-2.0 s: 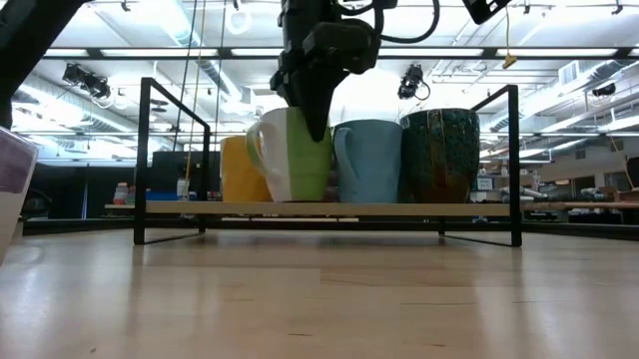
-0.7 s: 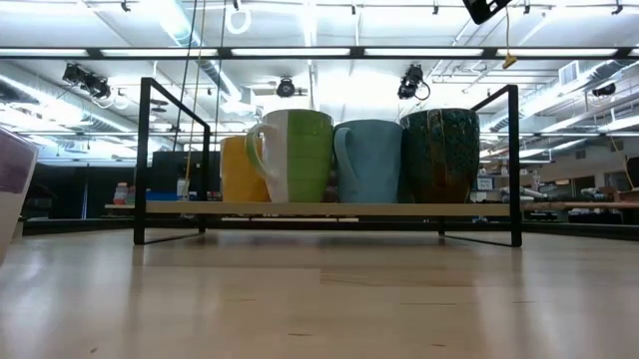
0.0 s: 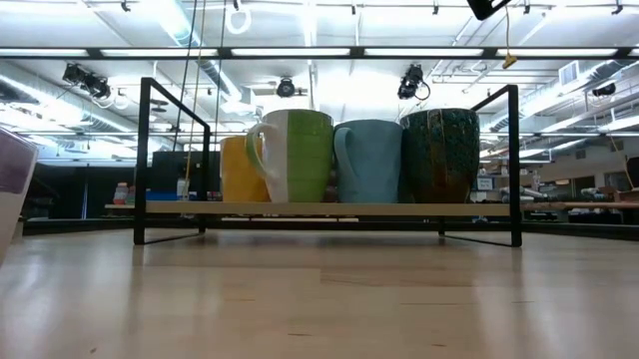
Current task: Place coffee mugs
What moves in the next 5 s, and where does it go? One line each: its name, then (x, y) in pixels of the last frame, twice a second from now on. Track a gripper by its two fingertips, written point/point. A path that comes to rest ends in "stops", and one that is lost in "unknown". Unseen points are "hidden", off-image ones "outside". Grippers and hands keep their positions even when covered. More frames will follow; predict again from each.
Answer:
purple and white mug: (0, 184) (0, 184) (0, 184) (0, 184) (0, 184) (0, 184) (0, 184) (0, 184) (0, 184) (31, 180) (62, 176)
robot's left gripper: outside outside outside outside outside outside outside outside outside outside (23, 147)/outside

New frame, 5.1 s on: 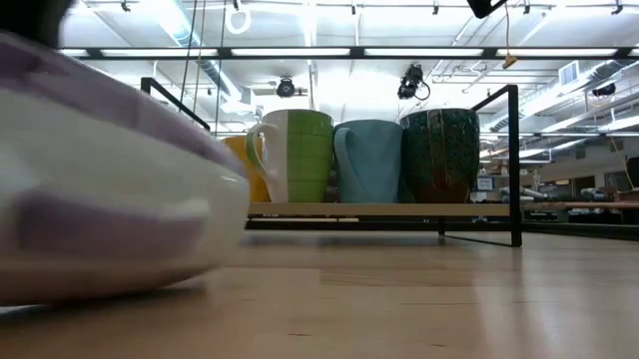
purple and white mug: (70, 175) (123, 187) (134, 189) (156, 189) (210, 189) (269, 189) (314, 181) (329, 156) (362, 131) (377, 143) (387, 160)
robot's left gripper: (59, 149)/outside (100, 168)/(89, 178) (103, 171)/(102, 172) (115, 158)/(114, 159) (145, 146)/(145, 147) (194, 150)/(194, 151) (253, 146)/(253, 146) (339, 106)/(340, 106) (423, 105)/(424, 104) (433, 130)/(433, 130) (430, 132)/(431, 132)
robot's right gripper: outside outside outside outside outside/(473, 19) (455, 89)/(422, 111) (443, 155)/(421, 170) (448, 165)/(425, 178) (454, 173)/(431, 185) (465, 187)/(442, 197) (500, 189)/(471, 200)

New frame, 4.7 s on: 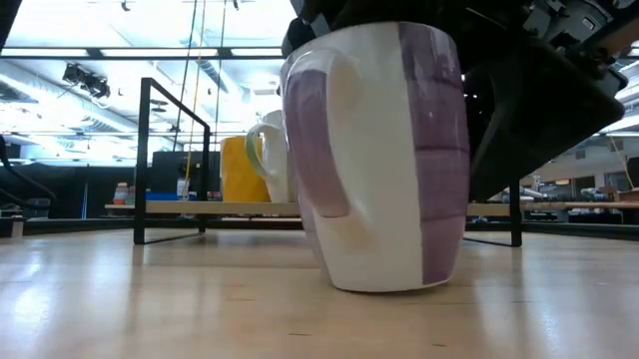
purple and white mug: (377, 157) (392, 162) (407, 166) (412, 166) (415, 167) (415, 167) (415, 167) (415, 167) (417, 167) (427, 169) (423, 170)
robot's left gripper: (430, 132)/(431, 132) (431, 133)/(432, 133) (438, 141)/(458, 136) (441, 85)/(469, 64) outside outside outside (318, 32)/outside (358, 138)/(457, 62) (364, 155)/(434, 110) (366, 152)/(403, 129)
robot's right gripper: (479, 189)/(452, 200) (509, 171)/(482, 182) (525, 93)/(500, 109) (531, 76)/(505, 93) stops

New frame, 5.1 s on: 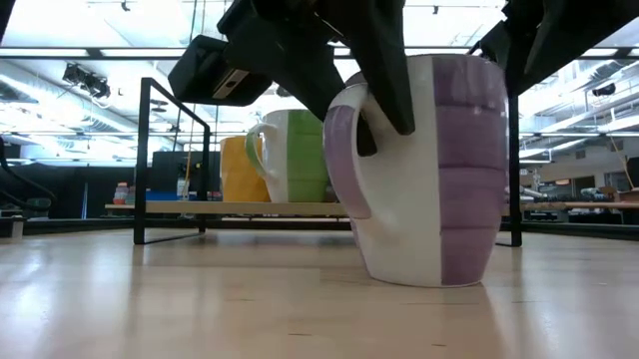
purple and white mug: (421, 171) (403, 170) (334, 105) (272, 22) (250, 4) (228, 31) (214, 71) (221, 114) (221, 136) (220, 140) (219, 146)
robot's left gripper: (369, 150)/(400, 131) (352, 153)/(374, 140) (280, 84)/(295, 72) outside outside outside (175, 62)/(180, 57) (190, 100)/(196, 96) (192, 131)/(199, 128) stops

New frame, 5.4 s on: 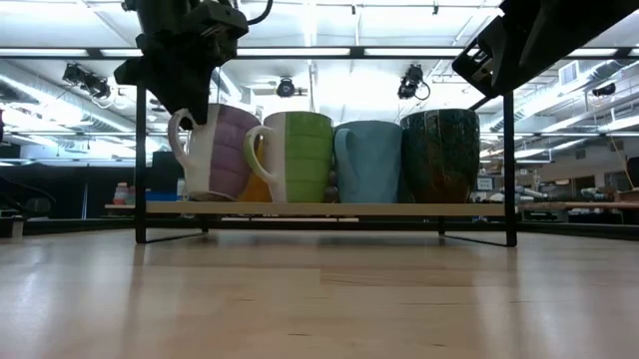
robot's left gripper: (191, 136)/(203, 131) (191, 137)/(206, 131) (191, 136)/(207, 131) (194, 136)/(210, 130) (192, 137)/(217, 128) (188, 130)/(217, 120) (193, 119)/(222, 109) (192, 119)/(221, 107) (200, 107)/(229, 92) (250, 7)/outside outside
robot's right gripper: (529, 72)/(503, 90) (529, 72)/(503, 90) (529, 72)/(503, 90) (529, 72)/(503, 90) (529, 72)/(503, 90) (529, 72)/(503, 90) (529, 72)/(503, 90) (529, 72)/(503, 90) (529, 72)/(503, 90) (525, 70)/(500, 88) outside

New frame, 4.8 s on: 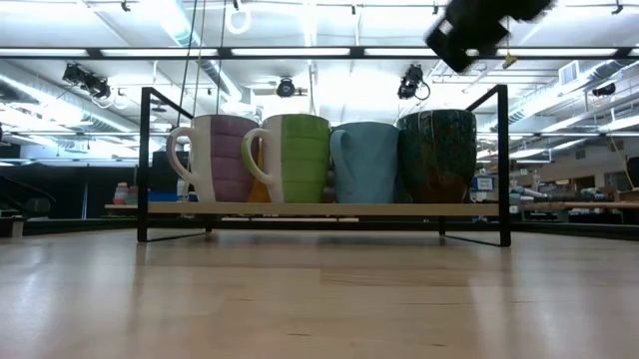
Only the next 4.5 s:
robot's right gripper: (474, 33)/(454, 53) outside outside outside outside outside outside/(515, 5) (513, 28)/(503, 38) (495, 65)/(489, 71) (494, 68)/(488, 74)

